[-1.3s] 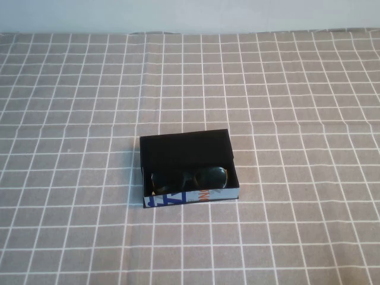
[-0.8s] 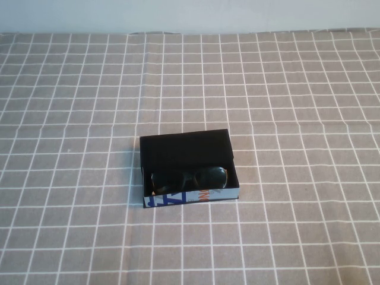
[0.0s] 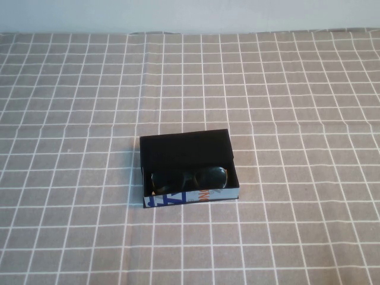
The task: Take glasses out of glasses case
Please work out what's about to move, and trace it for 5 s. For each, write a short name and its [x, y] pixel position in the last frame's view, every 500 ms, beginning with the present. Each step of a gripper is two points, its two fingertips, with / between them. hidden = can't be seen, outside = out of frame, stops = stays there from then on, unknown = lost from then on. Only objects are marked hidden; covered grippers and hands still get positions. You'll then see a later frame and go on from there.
black sunglasses: [189, 180] [189, 180] [189, 180] [189, 180] [190, 183] [190, 187] [191, 188] [191, 185] [192, 185] [241, 190] [290, 194]
robot's right gripper: outside outside outside [302, 158]/[302, 158] [200, 180]/[201, 173] [188, 190]/[188, 173] [191, 187]/[191, 171] [192, 188]/[192, 173] [192, 185]/[192, 177] [196, 166]/[197, 165] [279, 150]/[280, 149]

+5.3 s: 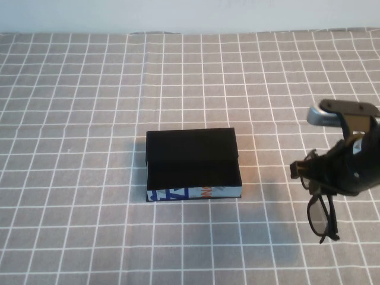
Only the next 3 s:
black sunglasses: [319, 197] [313, 201] [308, 206] stops
robot's right gripper: [314, 192]/[316, 192] [308, 197]/[311, 197] [313, 199]/[327, 200] [372, 208]/[372, 208] outside outside outside

